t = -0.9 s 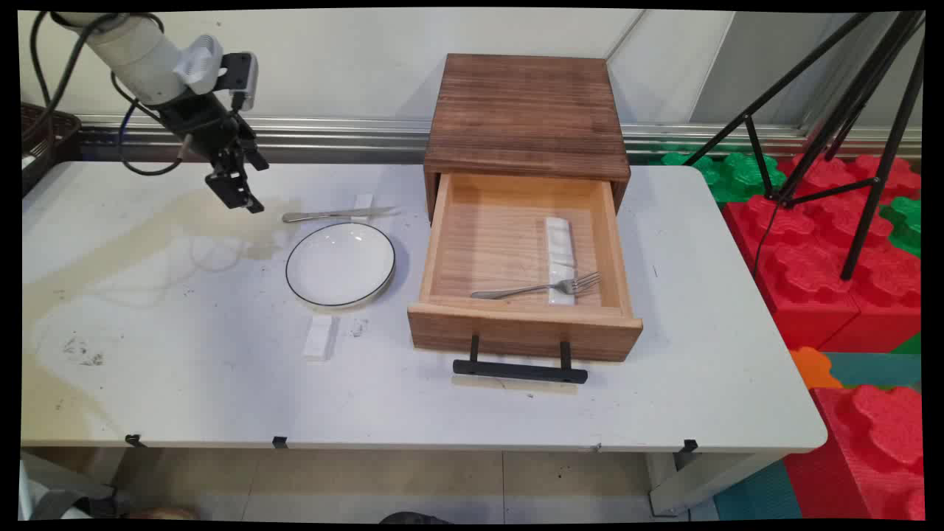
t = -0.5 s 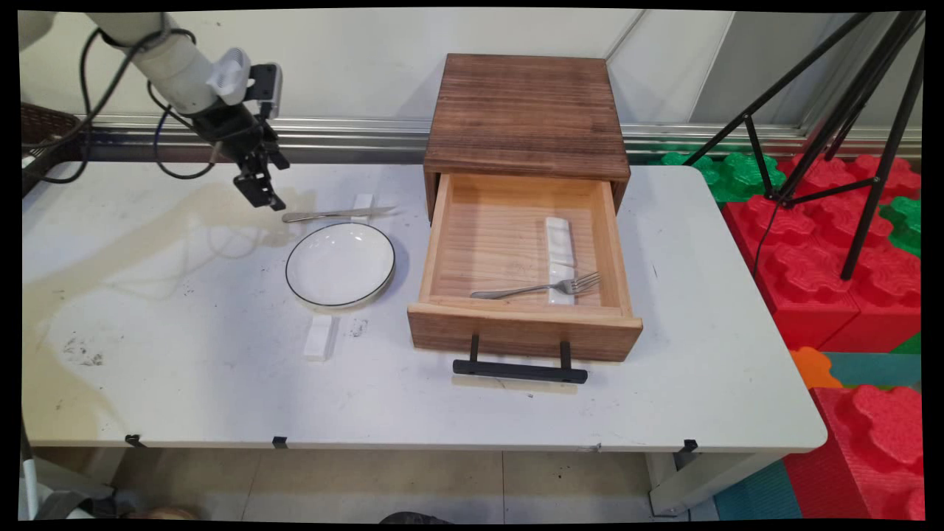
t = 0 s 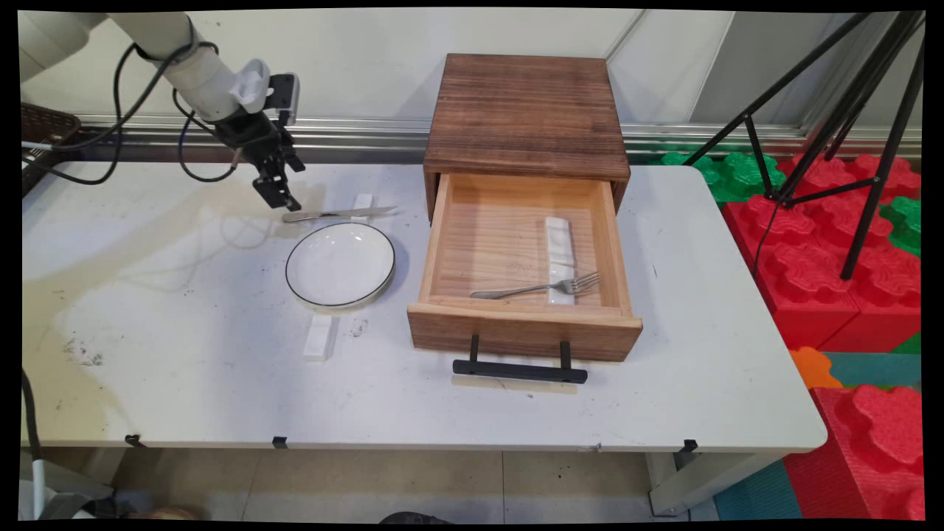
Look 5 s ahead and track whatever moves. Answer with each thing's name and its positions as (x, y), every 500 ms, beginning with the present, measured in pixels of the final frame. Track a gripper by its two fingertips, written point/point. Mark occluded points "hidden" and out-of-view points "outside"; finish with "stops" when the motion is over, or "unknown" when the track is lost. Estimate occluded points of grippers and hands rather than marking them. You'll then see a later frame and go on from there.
silver table knife: (341, 214) (341, 214) (341, 214) (341, 214) (341, 210) (338, 208) (331, 199) (323, 182) (318, 171) (338, 168) (385, 164)
black robot gripper: (297, 208)/(301, 168) (312, 215)/(316, 176) (320, 223)/(324, 186) (328, 224)/(330, 198) (330, 218)/(332, 207) (328, 217)/(329, 208) (322, 207)/(324, 198) (314, 191)/(315, 181) (309, 181)/(311, 171) (328, 180)/(329, 168) (374, 175)/(375, 164)

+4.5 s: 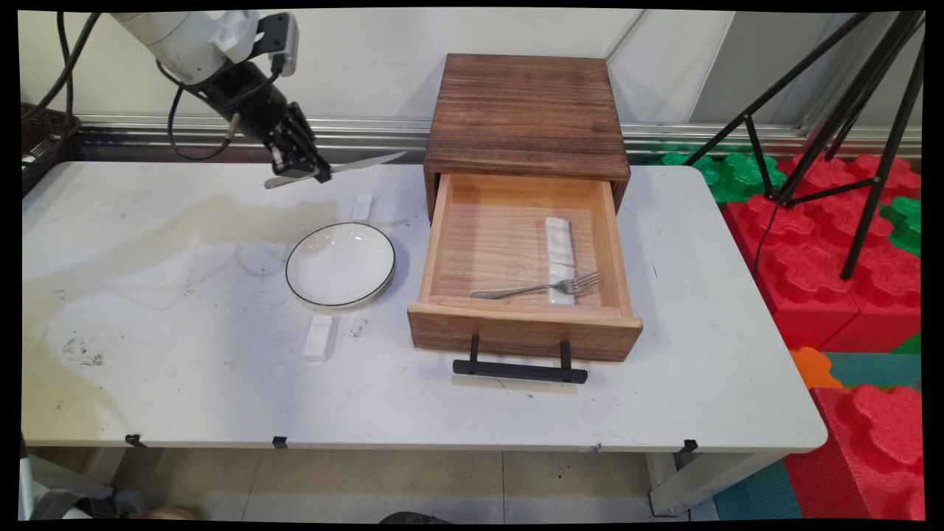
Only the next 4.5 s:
silver table knife: (335, 168) (382, 164) (430, 160) (473, 159) (502, 170) (528, 182) (532, 196) (536, 209) (538, 219) (539, 227)
black robot gripper: (325, 180)/(326, 168) (371, 176)/(372, 164) (417, 172)/(419, 160) (460, 171)/(461, 159) (488, 183)/(489, 171) (515, 196)/(515, 184) (519, 208)/(519, 197) (522, 220)/(522, 211) (525, 230)/(525, 220) (527, 238)/(527, 228)

